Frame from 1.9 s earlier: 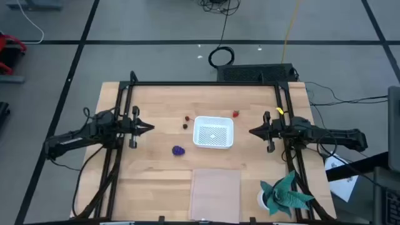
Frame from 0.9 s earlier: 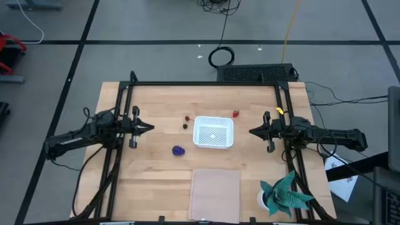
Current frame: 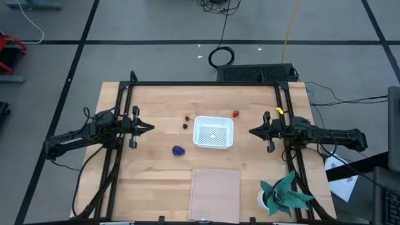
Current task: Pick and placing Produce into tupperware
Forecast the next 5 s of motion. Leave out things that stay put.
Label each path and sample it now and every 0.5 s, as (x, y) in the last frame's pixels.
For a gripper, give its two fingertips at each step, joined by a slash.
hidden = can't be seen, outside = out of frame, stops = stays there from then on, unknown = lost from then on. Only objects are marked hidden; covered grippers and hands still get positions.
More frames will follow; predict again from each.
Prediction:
robot's left gripper: (154, 127)/(154, 128) (154, 127)/(154, 128) (154, 127)/(154, 128) (154, 127)/(154, 128) (154, 127)/(154, 128) (154, 127)/(154, 128) (154, 125)/(154, 127) (154, 122)/(154, 123) (159, 125)/(159, 126) (161, 132)/(161, 133) (162, 132)/(162, 133)

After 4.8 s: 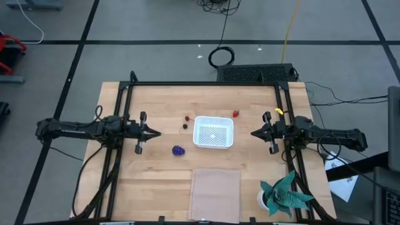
robot's left gripper: (161, 134)/(161, 135) (165, 126)/(165, 127) (174, 122)/(174, 123) (175, 123)/(175, 124) (171, 127)/(172, 129) (174, 133)/(174, 134) (176, 136)/(176, 139) (176, 132)/(176, 144) (181, 134)/(179, 147) (183, 138)/(182, 151) (184, 143)/(182, 155)

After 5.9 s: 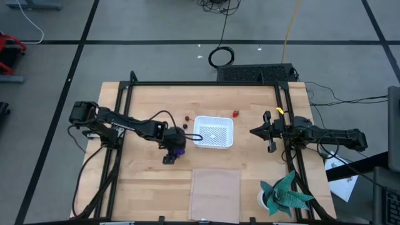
purple grape bunch: (178, 151) (178, 151) (179, 150) (180, 149) (183, 148) (184, 141) (181, 130) (178, 120) (177, 117) (176, 113) (183, 110)
robot's left gripper: (182, 145)/(180, 157) (182, 146)/(180, 158) (182, 145)/(180, 157) (182, 148)/(181, 154) (184, 145)/(182, 153) (186, 137)/(184, 145) (182, 125)/(180, 133) (176, 114)/(176, 123) (170, 109)/(170, 117) (169, 106)/(169, 114) (183, 108)/(184, 115)

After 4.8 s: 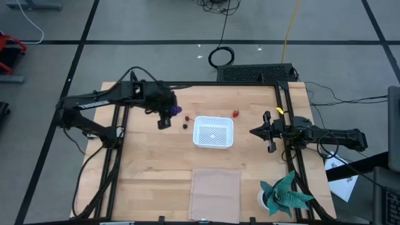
purple grape bunch: (176, 111) (194, 110) (203, 116) (210, 122) (211, 124) (211, 126) (211, 127) stops
robot's left gripper: (176, 106)/(177, 114) (195, 106)/(195, 114) (207, 111)/(206, 118) (214, 118)/(213, 125) (215, 117)/(214, 125) (212, 122)/(211, 129) (212, 124)/(212, 131) (212, 122)/(212, 129) (210, 123)/(210, 130) (212, 128)/(211, 135) (211, 127)/(211, 134)

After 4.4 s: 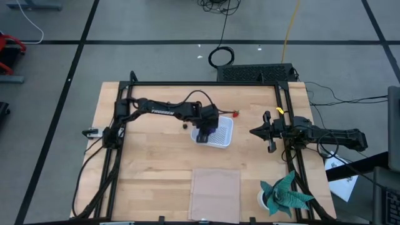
robot's left gripper: (212, 126)/(211, 133) (212, 127)/(211, 134) (209, 127)/(208, 134) (206, 124)/(206, 131) (209, 125)/(209, 132) (209, 125)/(209, 132) (210, 122)/(209, 133) (214, 110)/(213, 122) (206, 102)/(207, 111) (204, 96)/(204, 104) (202, 101)/(202, 109)

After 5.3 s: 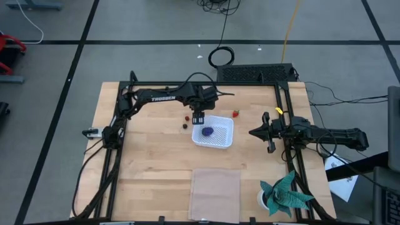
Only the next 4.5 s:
robot's left gripper: (201, 105)/(201, 113) (202, 107)/(201, 115) (201, 110)/(201, 118) (205, 101)/(204, 110) (207, 111)/(206, 113) (207, 116)/(207, 116) (204, 118)/(204, 118) (191, 104)/(191, 104) (178, 98)/(178, 98) (165, 107)/(165, 107)

